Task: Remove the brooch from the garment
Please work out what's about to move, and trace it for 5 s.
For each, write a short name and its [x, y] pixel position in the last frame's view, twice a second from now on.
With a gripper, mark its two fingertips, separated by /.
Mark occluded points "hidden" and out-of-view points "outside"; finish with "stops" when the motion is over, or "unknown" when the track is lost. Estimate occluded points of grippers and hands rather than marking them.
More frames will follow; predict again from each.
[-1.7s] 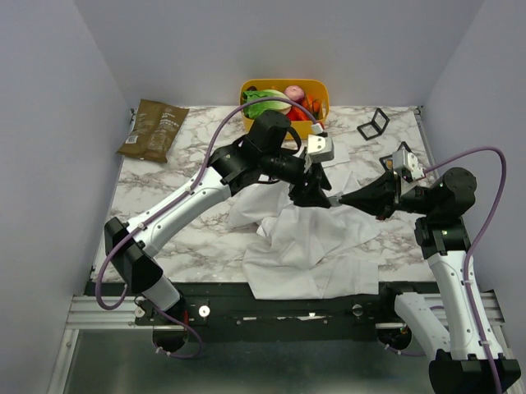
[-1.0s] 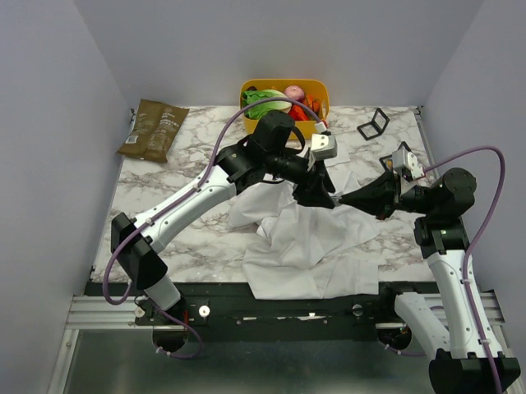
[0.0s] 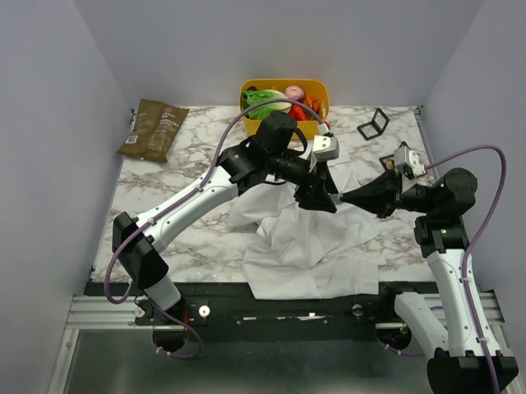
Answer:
robot's left gripper: [338, 193]/[337, 210] [339, 196]/[338, 209] [339, 202]/[339, 206] [340, 203]/[340, 204] [340, 204]/[340, 204] [341, 204]/[342, 205] [343, 202]/[345, 215] [346, 195]/[348, 216] [343, 186]/[345, 215] [333, 182]/[335, 212] [325, 172]/[333, 197]
robot's right gripper: [342, 195]/[342, 195] [343, 195]/[343, 195] [343, 195]/[343, 195] [343, 195]/[343, 195] [343, 195]/[343, 195] [343, 195]/[343, 195] [343, 197]/[343, 197] [343, 197]/[343, 197] [343, 197]/[343, 197] [345, 195]/[345, 195] [348, 181]/[348, 181]

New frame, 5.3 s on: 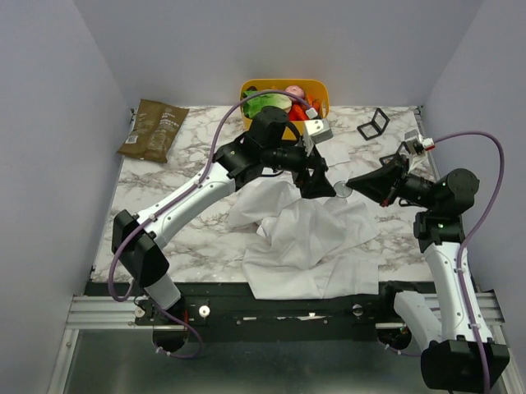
robot's left gripper: [328, 169]/[336, 192] [335, 178]/[341, 196] [338, 178]/[342, 194] [342, 185]/[345, 201] [343, 185]/[345, 201] [342, 185]/[345, 198] [342, 184]/[345, 194] [343, 186]/[345, 193] [343, 187]/[344, 190] [340, 183]/[343, 189] [336, 177]/[343, 192]

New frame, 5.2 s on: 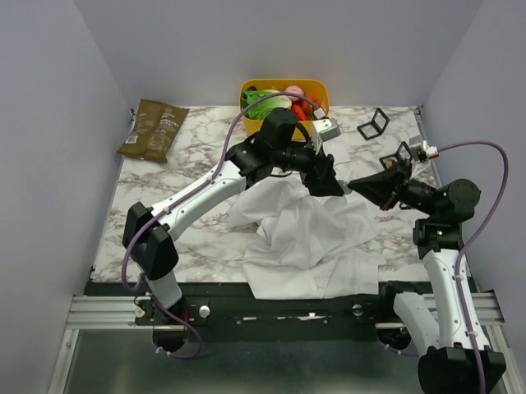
robot's left gripper: [335, 173]/[343, 191] [323, 159]/[334, 180] [316, 154]/[326, 174] [326, 166]/[330, 187] [328, 169]/[331, 190] [335, 177]/[337, 198] [337, 179]/[339, 200] [338, 184]/[339, 196] [340, 194]/[340, 194] [339, 187]/[339, 187] [339, 187]/[339, 187]
robot's right gripper: [349, 183]/[349, 183] [350, 182]/[350, 182] [352, 179]/[352, 179] [352, 182]/[352, 182] [351, 183]/[351, 183] [351, 187]/[351, 187] [351, 189]/[351, 189] [351, 189]/[351, 189] [350, 189]/[351, 187] [348, 195]/[353, 179] [344, 192]/[350, 178]

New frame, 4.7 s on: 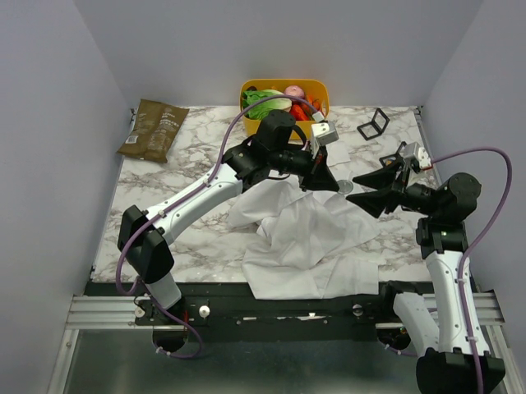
robot's right gripper: [348, 195]/[353, 178] [345, 189]/[349, 179] [343, 189]/[348, 178] [342, 186]/[344, 181] [341, 185]/[343, 181] [341, 187]/[344, 180] [341, 186]/[343, 181] [343, 183]/[343, 183] stops

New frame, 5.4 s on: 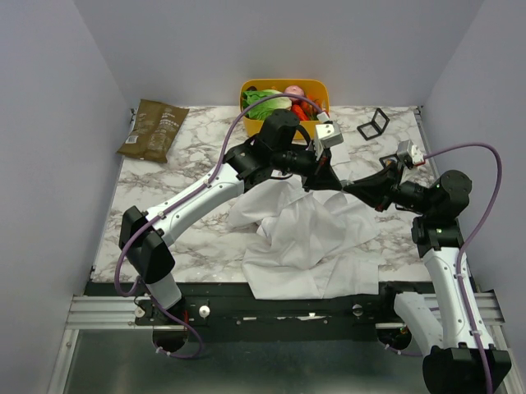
robot's left gripper: [342, 186]/[342, 186] [341, 187]/[341, 187] [340, 188]/[340, 188] [344, 188]/[344, 188] [344, 188]/[344, 188] [344, 188]/[344, 188] [341, 184]/[341, 184] [337, 184]/[337, 184] [337, 196]/[337, 196] stops
robot's right gripper: [346, 184]/[346, 184] [346, 185]/[348, 182] [346, 186]/[348, 181] [346, 187]/[348, 182] [346, 187]/[348, 182] [346, 188]/[349, 181] [347, 200]/[350, 185] [350, 203]/[351, 191] [351, 200]/[352, 192] [351, 197]/[352, 192] [352, 191]/[352, 190]

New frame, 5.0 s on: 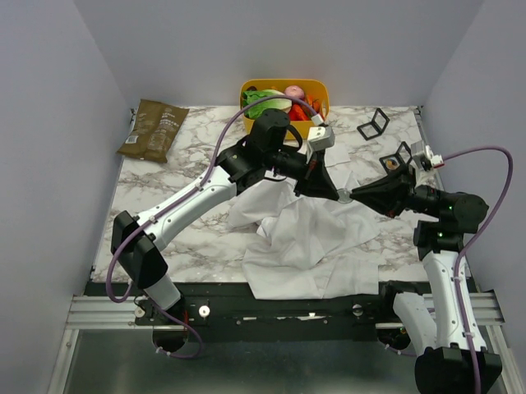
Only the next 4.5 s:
round silver brooch: [344, 195] [350, 189] [372, 167] [395, 145] [398, 144] hidden hidden hidden hidden hidden
robot's left gripper: [340, 197]/[340, 197] [339, 189]/[339, 200] [321, 162]/[326, 184] [318, 158]/[326, 182] [315, 156]/[325, 180] [315, 153]/[326, 177] [317, 156]/[328, 178] stops
robot's right gripper: [352, 191]/[352, 190] [353, 183]/[353, 183] [375, 159]/[375, 159] [401, 143]/[401, 143] [393, 132]/[393, 132] [375, 110]/[375, 110] [369, 118]/[369, 118] [369, 122]/[369, 122] [370, 126]/[370, 126] [364, 133]/[373, 125]

